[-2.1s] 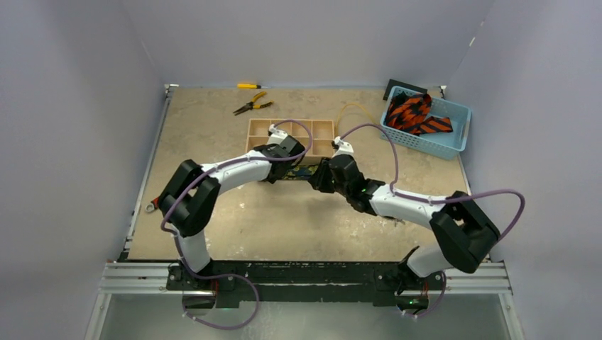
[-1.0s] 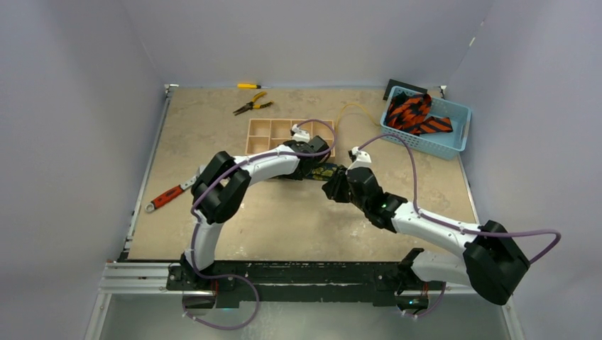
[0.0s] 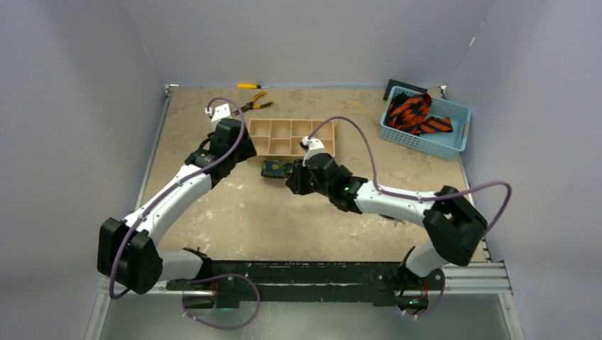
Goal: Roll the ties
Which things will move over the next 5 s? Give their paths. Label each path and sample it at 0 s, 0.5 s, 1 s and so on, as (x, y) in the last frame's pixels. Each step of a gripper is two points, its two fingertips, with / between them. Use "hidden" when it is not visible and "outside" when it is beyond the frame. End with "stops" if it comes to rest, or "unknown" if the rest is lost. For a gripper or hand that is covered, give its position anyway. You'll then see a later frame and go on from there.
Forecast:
robot's left gripper: (235, 152)/(251, 147) (252, 146)/(264, 143) (253, 149)/(265, 147) (254, 145)/(266, 142) (264, 138)/(275, 136) (266, 140)/(275, 138) (266, 141)/(275, 140) (266, 139)/(275, 138) (268, 143)/(273, 143) (272, 145)/(273, 145) (275, 154)/(276, 154)
robot's right gripper: (287, 182)/(292, 181) (273, 177)/(276, 177) (283, 169)/(286, 169) (283, 167)/(287, 167) (276, 190)/(278, 189) (276, 171)/(278, 171) (281, 171)/(283, 171) (288, 179)/(290, 179) (277, 166)/(279, 166) (286, 171)/(288, 170) (294, 178)/(297, 178)

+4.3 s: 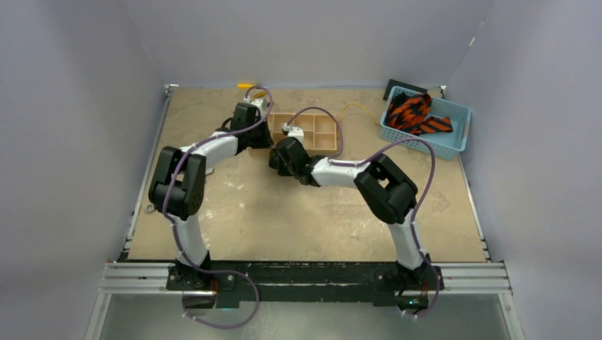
dark blue floral tie: (304, 163) (305, 170) (306, 177) (307, 182) (310, 183) stops
wooden compartment tray: (293, 134) (296, 140) (299, 146) (299, 150) (297, 152) (296, 152) stops
robot's left gripper: (272, 144)/(273, 144) (274, 151)/(275, 151) (275, 157)/(277, 157) (274, 160)/(275, 160) (273, 161)/(274, 161) (273, 162)/(274, 162) (273, 162)/(274, 162) (272, 163)/(274, 163) (261, 158)/(274, 156) (252, 170)/(272, 166) (263, 179)/(280, 175)
robot's right gripper: (280, 166)/(281, 166) (292, 175)/(294, 175) (293, 194)/(295, 194) (309, 196)/(312, 195) (310, 193)/(313, 193) (286, 197)/(288, 197) (277, 187)/(278, 187) (277, 187)/(280, 187) (276, 181)/(285, 180) (282, 172)/(288, 171) (287, 177)/(292, 177)

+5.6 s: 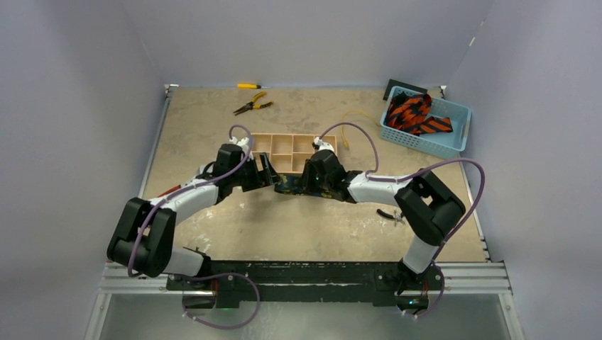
dark blue floral tie: (311, 187) (312, 187) (313, 188) (314, 188) (315, 187) (315, 188) (318, 189) (322, 191) stops
robot's left gripper: (264, 184)/(281, 179) (270, 180)/(286, 176) (276, 184)/(290, 181) (283, 183)/(291, 181) (286, 182)/(292, 181) (279, 180)/(286, 180) (289, 181)/(295, 183) (299, 184)/(306, 187) (306, 186)/(320, 192) (315, 183)/(334, 188) (287, 174)/(308, 174)
robot's right gripper: (299, 184)/(303, 184) (301, 183)/(305, 184) (302, 183)/(306, 183) (301, 183)/(305, 183) (302, 183)/(307, 183) (319, 179)/(325, 180) (338, 181)/(345, 182) (353, 184)/(361, 185) (353, 185)/(361, 187) (354, 184)/(362, 187) (333, 188)/(340, 188)

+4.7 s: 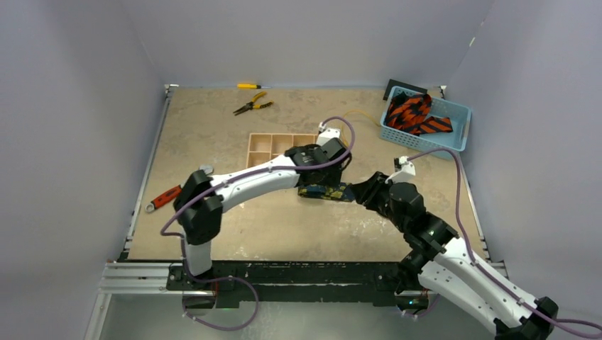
robot's left gripper: (312, 174)/(332, 178) (266, 184)/(288, 179) (283, 180)/(300, 177) (283, 183)/(301, 180) (287, 187)/(304, 185) (303, 182)/(320, 180) (314, 186)/(324, 185) (319, 185)/(322, 185) (298, 185)/(301, 185) (310, 188)/(313, 190) (311, 185)/(322, 190)
robot's right gripper: (351, 186)/(359, 188) (321, 188)/(328, 188) (309, 180)/(314, 181) (317, 179)/(321, 180) (325, 184)/(330, 184) (329, 185)/(334, 186) (329, 185)/(334, 186) (332, 184)/(338, 186) (339, 186)/(346, 187) (344, 189)/(351, 191) (349, 194)/(357, 197)

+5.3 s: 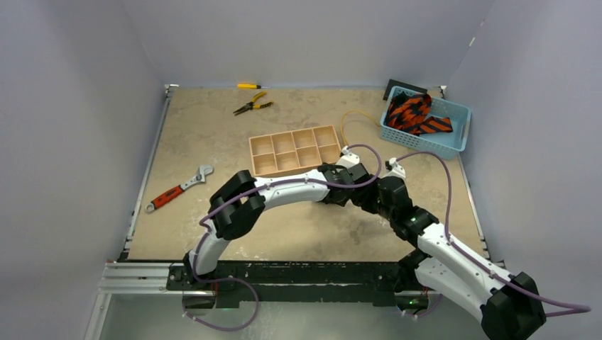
dark blue floral tie: (337, 193) (331, 194) (323, 192) (315, 191) (315, 189) (315, 187) (312, 186) stops
robot's left gripper: (318, 188)/(335, 195) (310, 178)/(330, 183) (284, 172)/(303, 173) (277, 162)/(294, 162) (283, 162)/(299, 162) (284, 154)/(300, 154) (285, 157)/(296, 157) (284, 161)/(291, 161) (284, 161)/(290, 161) (288, 162)/(293, 162) (291, 165)/(293, 165)
robot's right gripper: (349, 194)/(357, 197) (349, 195)/(357, 198) (341, 197)/(347, 198) (336, 202)/(341, 202) (333, 200)/(338, 200) (334, 194)/(339, 195) (308, 207)/(310, 207) (294, 193)/(296, 194) (308, 200)/(311, 200) (312, 198)/(315, 198) (308, 188)/(311, 188)

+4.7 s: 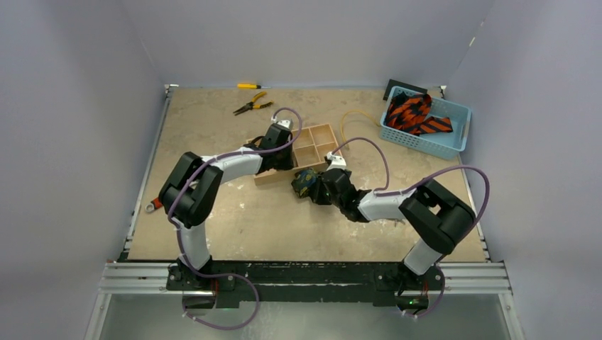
robot's left gripper: (289, 165)/(293, 165) (292, 165)/(293, 165) (292, 166)/(293, 166) (292, 168)/(293, 168) (291, 167)/(292, 168) (287, 157)/(290, 157) (287, 168)/(289, 168) (287, 169)/(288, 169) (271, 169)/(287, 166) (279, 191)/(294, 182) (290, 194)/(305, 186)
robot's right gripper: (310, 192)/(313, 192) (308, 186)/(310, 186) (312, 196)/(314, 196) (301, 192)/(302, 192) (300, 193)/(304, 192) (316, 199)/(322, 198) (328, 191)/(331, 191) (332, 181)/(339, 182) (316, 167)/(324, 167) (315, 174)/(321, 174) (318, 178)/(325, 179)

